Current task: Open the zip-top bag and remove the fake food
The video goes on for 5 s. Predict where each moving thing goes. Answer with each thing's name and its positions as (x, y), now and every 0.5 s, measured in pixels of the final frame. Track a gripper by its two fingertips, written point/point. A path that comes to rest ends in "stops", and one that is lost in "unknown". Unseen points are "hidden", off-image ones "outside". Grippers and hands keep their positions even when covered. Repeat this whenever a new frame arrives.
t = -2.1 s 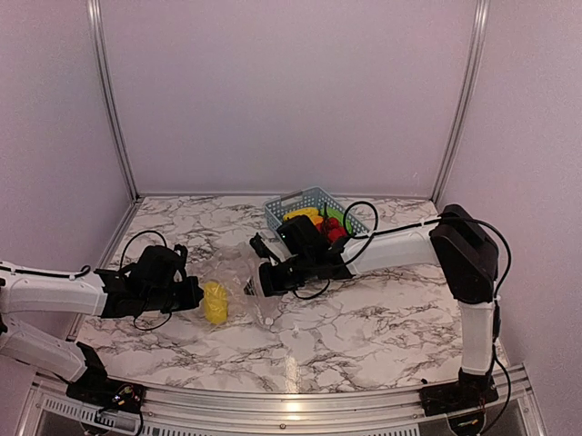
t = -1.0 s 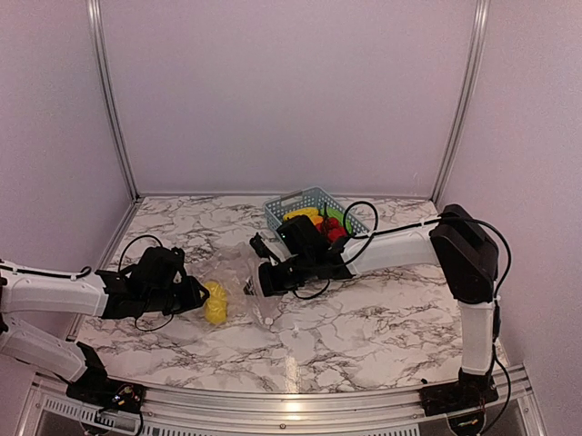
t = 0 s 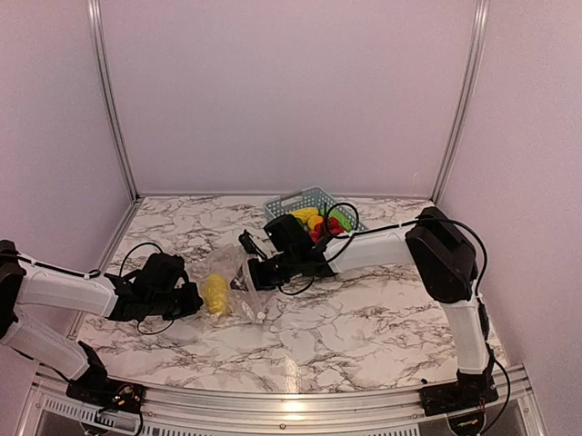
clear zip-top bag: (224, 290) (221, 291) (221, 291) (221, 291) (222, 291) (221, 293) (223, 293) (229, 294) (235, 294) (233, 292) (232, 291)
yellow oblong fake fruit: (216, 295) (213, 297) (212, 297) (213, 297) (217, 297) (219, 296) (223, 297) (229, 299) stops
robot's left gripper: (201, 302)/(202, 301) (196, 296)/(200, 295) (195, 284)/(200, 282) (200, 286)/(201, 286) (203, 294)/(203, 293) (208, 297)/(209, 297) (214, 298)/(215, 298) (223, 293)/(223, 293) (224, 295)/(224, 295) (224, 301)/(225, 301) (224, 301)/(225, 301)
robot's right gripper: (232, 286)/(242, 286) (233, 288)/(242, 288) (233, 288)/(243, 288) (233, 288)/(243, 288) (229, 284)/(240, 284) (223, 289)/(238, 289) (221, 291)/(237, 290) (229, 297)/(245, 297) (233, 289)/(251, 289) (230, 281)/(244, 282) (228, 282)/(243, 283)

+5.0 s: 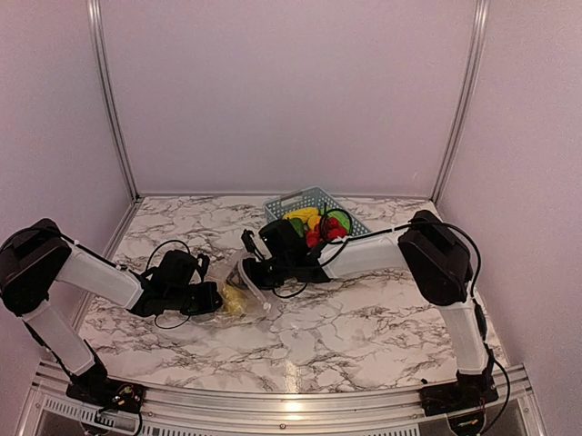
clear zip-top bag: (232, 291) (231, 291) (234, 294) (237, 299) (238, 300) (237, 298) (233, 296) (232, 296) (238, 300) (241, 301) (243, 300)
yellow oblong fake fruit: (233, 296) (233, 295) (236, 299) (239, 303) (240, 304) (241, 301) (242, 301) (240, 302) (245, 302) (248, 298) (247, 290)
robot's left gripper: (224, 301)/(225, 301) (225, 301)/(225, 300) (223, 296)/(223, 296) (216, 290)/(224, 287) (221, 303)/(229, 300) (227, 306)/(230, 305) (227, 305)/(229, 304) (226, 303)/(226, 303) stops
robot's right gripper: (228, 282)/(243, 283) (227, 283)/(243, 283) (236, 289)/(249, 290) (237, 290)/(250, 291) (237, 290)/(250, 292) (234, 287)/(249, 288) (232, 289)/(249, 288) (231, 292)/(245, 289) (241, 294)/(254, 291) (244, 289)/(257, 285) (242, 283)/(254, 278)

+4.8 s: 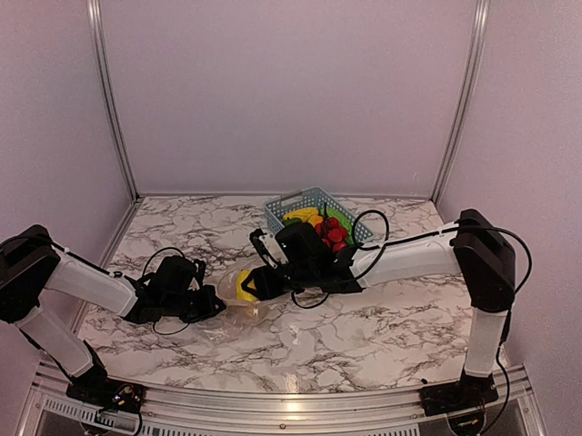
clear zip-top bag: (242, 301) (245, 298) (245, 296) (244, 295) (243, 292) (244, 290) (246, 287) (245, 284) (242, 282) (237, 280) (236, 280)
yellow oblong fake fruit: (247, 293) (246, 284) (249, 282) (264, 269) (296, 242) (309, 208) (312, 196) (310, 201) (308, 206) stops
robot's left gripper: (224, 306)/(224, 305) (222, 305)/(223, 305) (221, 305)/(222, 305) (220, 304)/(220, 303) (217, 301)/(218, 301) (217, 297)/(218, 296) (220, 286)/(221, 285) (218, 278)/(221, 277) (213, 274)/(218, 272) (205, 260)/(223, 253) (202, 230)/(231, 218)
robot's right gripper: (243, 286)/(255, 282) (242, 275)/(253, 271) (244, 273)/(256, 268) (253, 260)/(264, 256) (291, 230)/(302, 230) (308, 193)/(320, 195) (311, 189)/(322, 191) (309, 193)/(320, 194) (305, 195)/(324, 197) (305, 183)/(331, 185) (334, 147)/(363, 152)

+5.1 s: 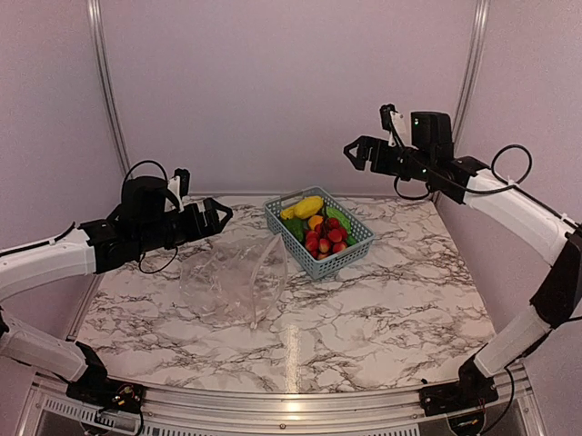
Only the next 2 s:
robot's left gripper: (202, 223)/(231, 212) (206, 208)/(233, 200) (201, 201)/(228, 193) (198, 198)/(226, 189) (194, 192)/(223, 182)
robot's right gripper: (345, 150)/(374, 156) (372, 172)/(400, 178) (373, 178)/(400, 185) stops

